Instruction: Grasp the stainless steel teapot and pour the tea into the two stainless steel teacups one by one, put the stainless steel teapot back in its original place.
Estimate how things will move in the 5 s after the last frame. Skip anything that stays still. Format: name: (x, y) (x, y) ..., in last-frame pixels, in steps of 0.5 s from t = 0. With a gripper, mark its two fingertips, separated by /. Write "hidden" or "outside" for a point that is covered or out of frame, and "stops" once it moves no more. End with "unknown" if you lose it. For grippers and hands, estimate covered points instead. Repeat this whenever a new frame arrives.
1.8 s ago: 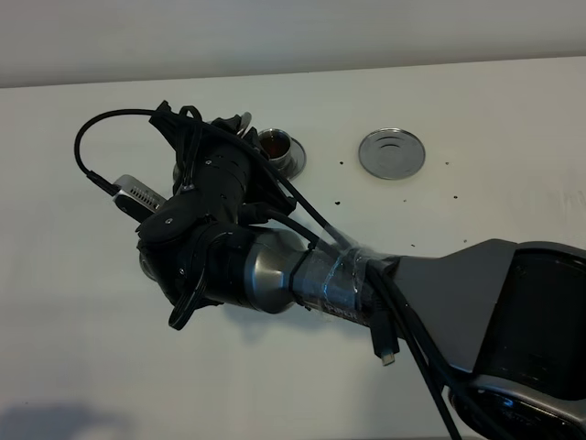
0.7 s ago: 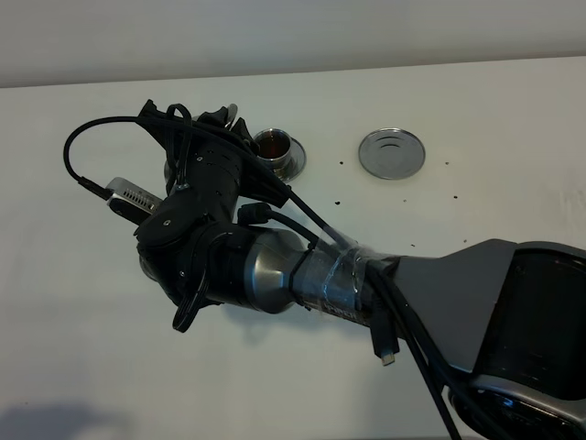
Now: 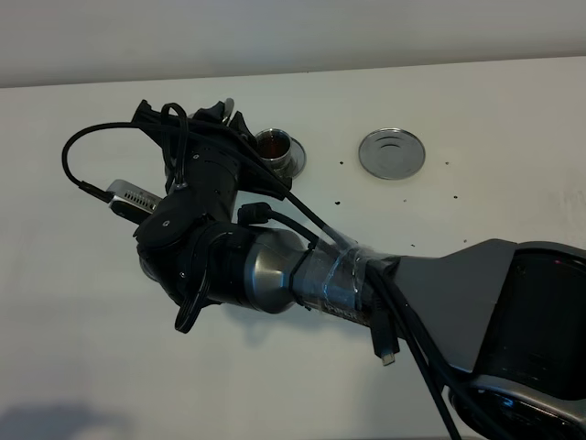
stainless steel teapot: (197, 163) (195, 161) (194, 160) (203, 171) (209, 180) (224, 194) (247, 219) (250, 228) (350, 137) (394, 110) (394, 121)
black robot gripper: (221, 106)/(237, 115) (217, 103)/(234, 112) (216, 102)/(233, 111) (229, 117)/(245, 127) (240, 152)/(254, 158) (257, 195)/(270, 194) (284, 241)/(295, 235) (285, 258)/(296, 251) (380, 175)/(391, 169) (419, 149)/(431, 143) (417, 157)/(430, 150)

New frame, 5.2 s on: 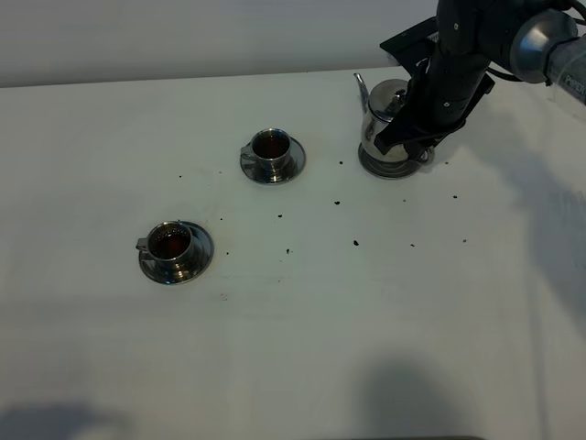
black robot gripper: (415, 159)/(428, 151) (417, 157)/(430, 150) (416, 162)/(429, 154) (416, 162)/(429, 154) (415, 163)/(442, 151) (465, 218)/(500, 196) (559, 302)/(584, 285) outside outside outside outside

